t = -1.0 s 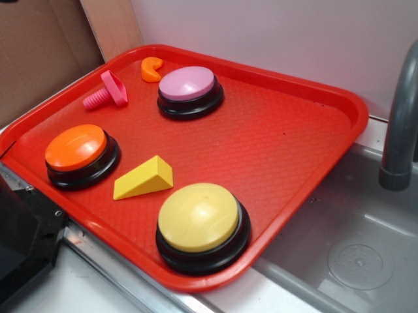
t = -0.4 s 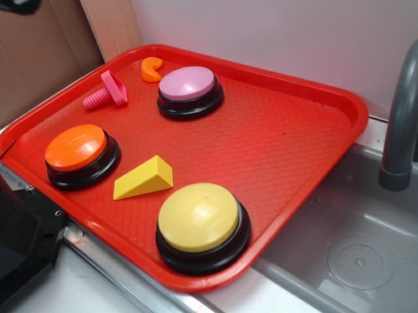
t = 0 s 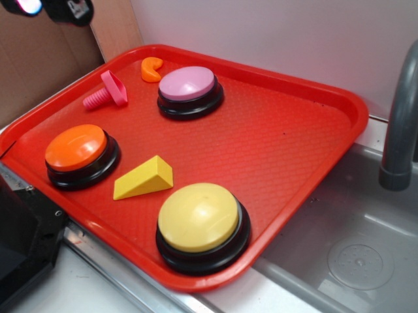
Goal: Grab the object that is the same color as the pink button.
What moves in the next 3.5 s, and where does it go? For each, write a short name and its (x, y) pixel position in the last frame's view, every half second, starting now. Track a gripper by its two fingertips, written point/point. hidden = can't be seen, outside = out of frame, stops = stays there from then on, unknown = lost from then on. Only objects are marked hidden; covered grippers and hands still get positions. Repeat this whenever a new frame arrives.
pink plastic screw: (108, 93) (108, 93) (108, 93) (108, 93) (105, 98) (99, 78) (112, 58) (124, 40)
robot's right gripper: (38, 23)/(78, 29) (74, 46)/(116, 40) (91, 72)/(131, 65) (90, 91)/(129, 86) (103, 99)/(123, 96) (101, 83)/(120, 81) (120, 62)/(139, 62) (136, 43)/(156, 45)

